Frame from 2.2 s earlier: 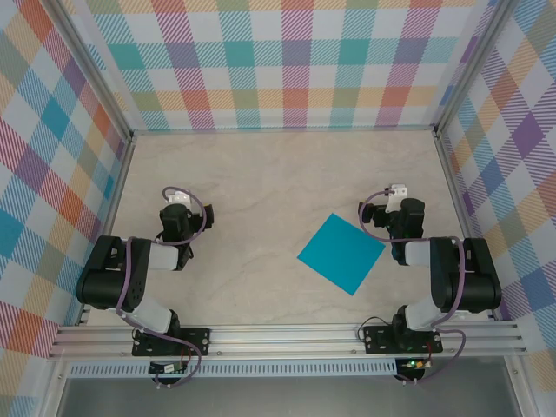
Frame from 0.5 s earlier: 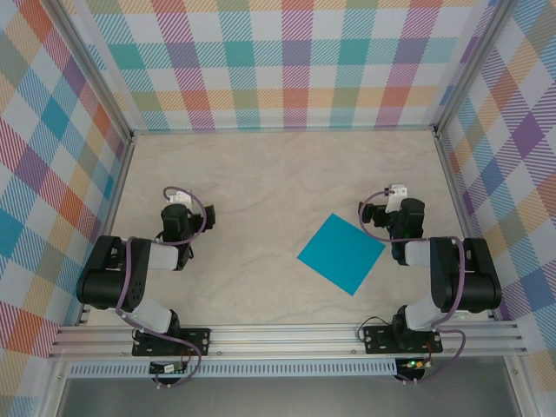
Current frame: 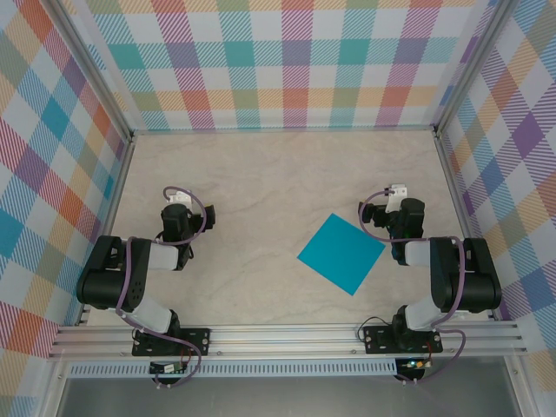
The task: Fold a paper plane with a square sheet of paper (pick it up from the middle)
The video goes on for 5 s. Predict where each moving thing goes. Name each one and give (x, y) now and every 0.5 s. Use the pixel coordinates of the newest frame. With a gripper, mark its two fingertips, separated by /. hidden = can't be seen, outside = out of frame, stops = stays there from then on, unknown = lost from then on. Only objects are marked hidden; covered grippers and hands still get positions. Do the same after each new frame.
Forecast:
blue square paper sheet: (341, 254) (341, 254) (341, 254) (341, 254) (341, 254) (341, 254) (341, 254) (337, 252) (325, 248) stops
robot's left gripper: (178, 209)/(206, 206) (180, 208)/(209, 207) (173, 198)/(203, 195) (167, 215)/(191, 198) (186, 233)/(206, 214) (197, 234)/(215, 214) (239, 233)/(262, 221) (232, 231)/(256, 219) (223, 231)/(248, 219) (218, 232)/(243, 220) (219, 235)/(244, 223)
robot's right gripper: (364, 201)/(392, 199) (363, 201)/(391, 199) (371, 194)/(399, 198) (349, 209)/(368, 225) (337, 213)/(355, 229) (321, 219)/(342, 234) (318, 221)/(340, 233) (311, 223)/(334, 233) (289, 230)/(310, 231) (298, 228)/(322, 232) (302, 235)/(326, 242)

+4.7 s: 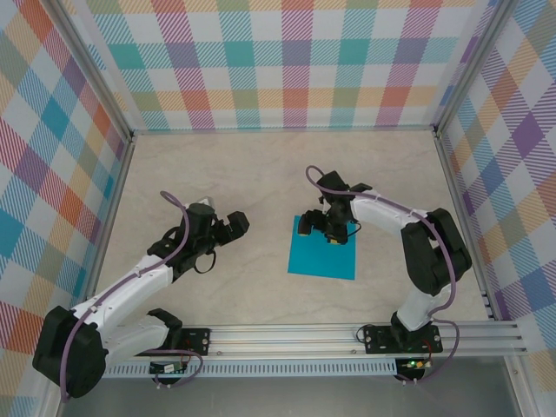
blue square paper sheet: (323, 248) (323, 248) (320, 247) (319, 247) (319, 247) (319, 247) (319, 247) (319, 247) (319, 247) (310, 240) (301, 233)
robot's left gripper: (218, 232)/(243, 220) (220, 237)/(245, 224) (227, 240)/(251, 228) (232, 237)/(255, 224) (244, 234)/(267, 220) (246, 235)/(269, 221) (248, 239)/(271, 225) stops
robot's right gripper: (302, 234)/(327, 240) (303, 238)/(326, 244) (299, 243)/(322, 243) (302, 227)/(331, 229) (304, 227)/(334, 229) (302, 238)/(331, 238) (302, 238)/(331, 238) (303, 240)/(332, 240) (304, 240)/(331, 240) (307, 240)/(328, 240) (307, 231)/(317, 232)

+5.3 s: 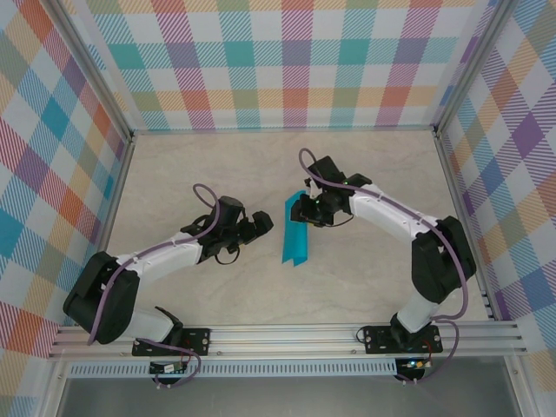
blue square paper sheet: (295, 228) (289, 232) (294, 243) (292, 237) (290, 231) (291, 234) (292, 238) (294, 240) stops
robot's left gripper: (246, 238)/(269, 224) (248, 237)/(271, 222) (257, 238)/(277, 224) (265, 243)/(283, 230) (257, 235)/(277, 222) (254, 234)/(272, 220) (260, 242)/(277, 230) (268, 244)/(283, 233) (282, 240)/(289, 235) (288, 235)/(290, 234) (285, 238)/(286, 237)
robot's right gripper: (294, 219)/(303, 221) (290, 223)/(296, 229) (295, 232)/(302, 239) (299, 232)/(307, 239) (292, 219)/(298, 227) (293, 222)/(299, 231) (293, 227)/(304, 237) (298, 231)/(312, 241) (300, 230)/(314, 240) (305, 231)/(318, 242) (305, 234)/(315, 242)

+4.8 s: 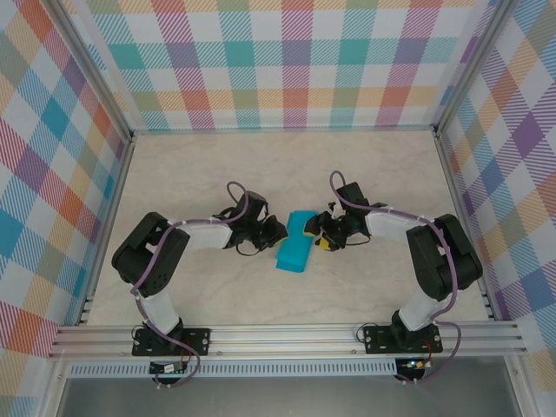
robot's left gripper: (285, 237)/(287, 236) (286, 237)/(287, 236) (285, 237)/(287, 236) (276, 234)/(285, 228) (267, 232)/(280, 224) (274, 242)/(284, 236) (278, 244)/(287, 239) (278, 246)/(289, 239) (280, 245)/(289, 239) (284, 241)/(286, 240) (284, 241)/(285, 240)

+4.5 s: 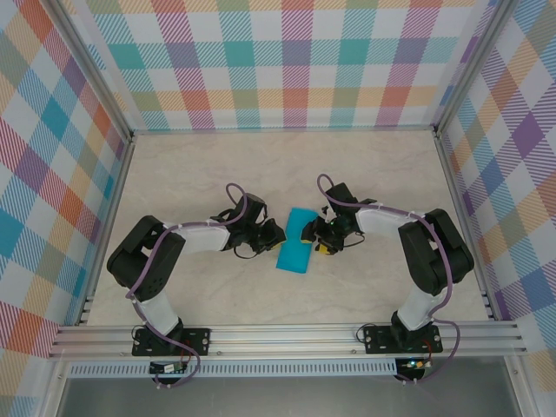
robot's left gripper: (284, 241)/(285, 240) (284, 241)/(285, 240) (284, 241)/(286, 240) (260, 233)/(271, 226) (250, 235)/(263, 228) (250, 236)/(263, 229) (270, 235)/(273, 234) (280, 234)/(280, 234) (282, 235)/(282, 235) stops

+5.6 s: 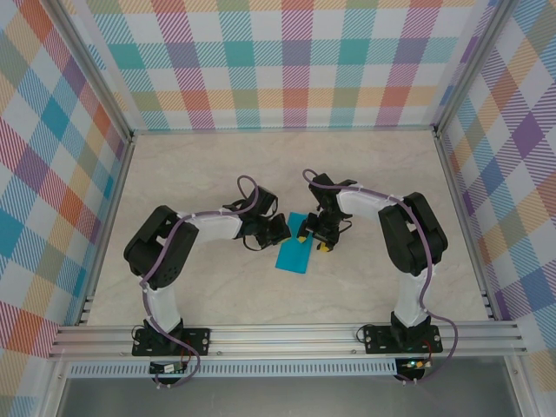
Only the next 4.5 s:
robot's right gripper: (303, 242)/(319, 249) (303, 241)/(319, 248) (310, 222)/(312, 224) (304, 234)/(304, 234) (307, 246)/(307, 246) (309, 250)/(309, 250) (305, 248)/(305, 248) (309, 254)/(309, 254) (305, 259)/(305, 259) (306, 258)/(306, 258)

